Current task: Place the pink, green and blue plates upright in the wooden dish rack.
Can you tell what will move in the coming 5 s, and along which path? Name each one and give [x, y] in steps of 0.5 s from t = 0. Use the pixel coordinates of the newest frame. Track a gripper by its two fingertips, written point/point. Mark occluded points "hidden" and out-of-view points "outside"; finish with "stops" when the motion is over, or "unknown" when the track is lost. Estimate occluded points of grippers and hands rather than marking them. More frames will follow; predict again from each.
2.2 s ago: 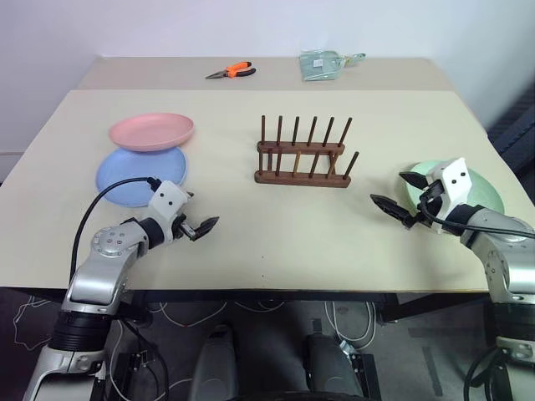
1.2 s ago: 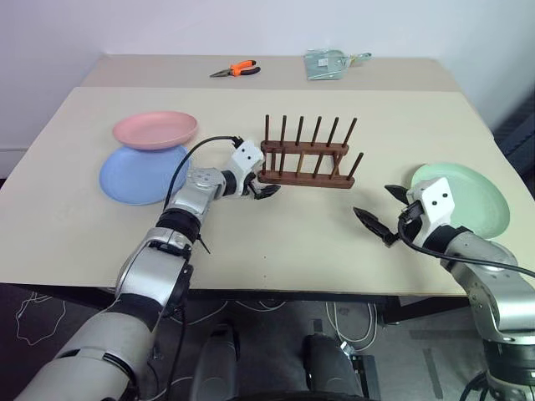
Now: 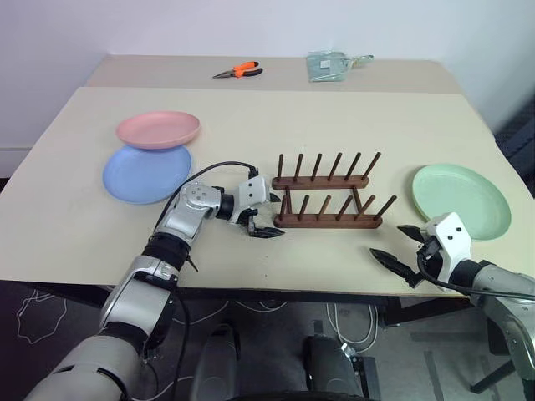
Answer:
pink plate: [155, 131] [155, 131] [155, 131] [155, 131] [155, 131] [166, 113] [213, 110] [252, 131] [251, 146] [252, 143] [261, 126]
wooden dish rack: [329, 195] [323, 183] [323, 166] [325, 156] [329, 156] [329, 156] [329, 156] [330, 156] [332, 155] stops
left gripper: [282, 200]/[285, 232] [275, 203]/[281, 221] [282, 185]/[290, 200] [218, 150]/[234, 154] [133, 120]/[150, 107] [144, 131]/[149, 122] [208, 125]/[212, 117] [249, 127]/[256, 115] [225, 148]/[236, 136] [222, 154]/[234, 146] [223, 142]/[228, 135]
right gripper: [369, 248]/[396, 226] [370, 231]/[378, 225] [356, 204]/[362, 200] [342, 199]/[359, 189] [326, 206]/[357, 188] [326, 208]/[357, 190] [311, 186]/[339, 156] [297, 169]/[321, 128] [301, 183]/[324, 145] [304, 190]/[327, 154] [303, 186]/[323, 149]

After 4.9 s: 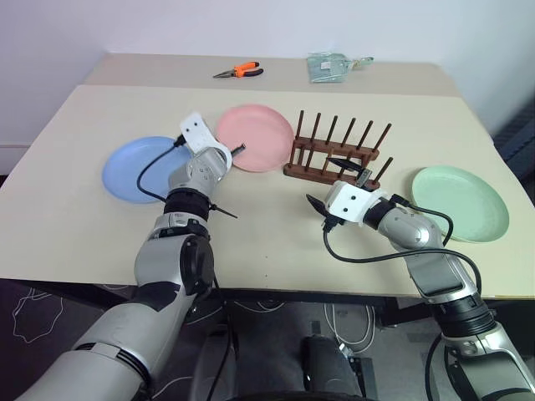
pink plate: [255, 138] [287, 79] [329, 70] [375, 58] [408, 58] [393, 102] [385, 131] stops
green plate: [459, 201] [459, 201] [459, 201] [459, 201] [459, 201] [459, 201] [459, 201] [465, 188] [497, 120] [528, 52] [416, 40]
left gripper: [219, 154]/[224, 148] [239, 94]/[243, 86] [253, 106]/[261, 106] [260, 139]/[273, 150] [269, 168]/[286, 188] [283, 179]/[298, 201] [282, 182]/[297, 204] [282, 188]/[296, 209] [282, 190]/[296, 212] [283, 193]/[296, 216] [277, 191]/[290, 213]
right gripper: [306, 194]/[327, 158] [293, 156]/[308, 111] [321, 123]/[333, 90] [368, 81]/[378, 65] [403, 55]/[410, 54] [391, 91]/[397, 91] [410, 104]/[419, 104] [488, 108]/[503, 108] [496, 84]/[508, 82] [504, 60]/[513, 57] [439, 12]/[446, 12]

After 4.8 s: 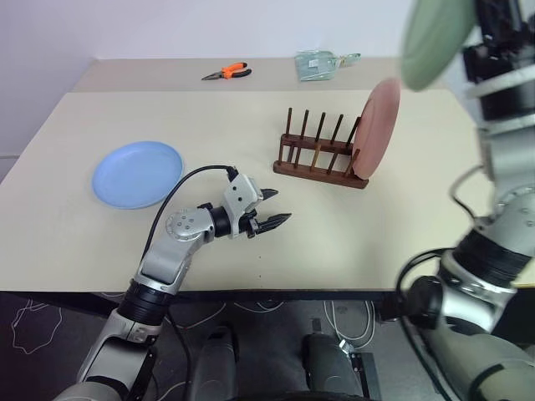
green plate: [441, 23] [377, 65] [343, 104] [343, 122] stops
blue plate: [144, 173] [144, 173] [144, 173] [144, 173] [145, 172] [160, 158] [208, 109] [250, 103] [251, 91] [304, 45] [308, 87]
left gripper: [278, 191]/[292, 214] [274, 190]/[288, 212] [272, 190]/[285, 211] [253, 177]/[271, 196] [166, 142]/[197, 144] [143, 169]/[152, 163] [169, 119]/[172, 112] [201, 104]/[204, 98] [94, 57]/[115, 33] [171, 155]/[201, 163] [211, 160]/[238, 174]
right gripper: [472, 0]/[481, 0] [388, 30]/[395, 30] [341, 52]/[351, 52] [328, 58]/[348, 50] [282, 114]/[317, 60] [257, 175]/[277, 127] [256, 185]/[271, 138] [253, 170]/[255, 146] [243, 155]/[241, 145] [289, 31]/[308, 36] [298, 69]/[306, 70]

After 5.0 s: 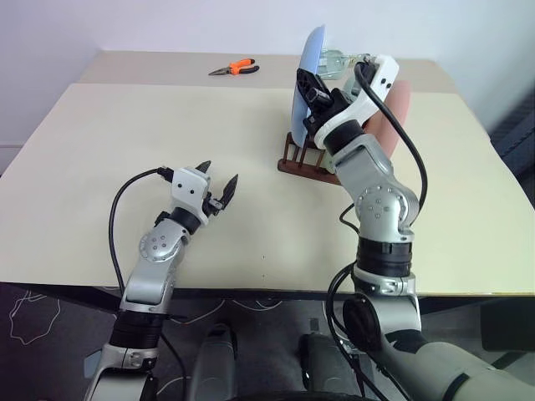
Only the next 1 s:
blue plate: [308, 87] [305, 114] [305, 114]
right gripper: [298, 69]/[306, 70] [299, 63]/[310, 63] [357, 91]/[398, 70]

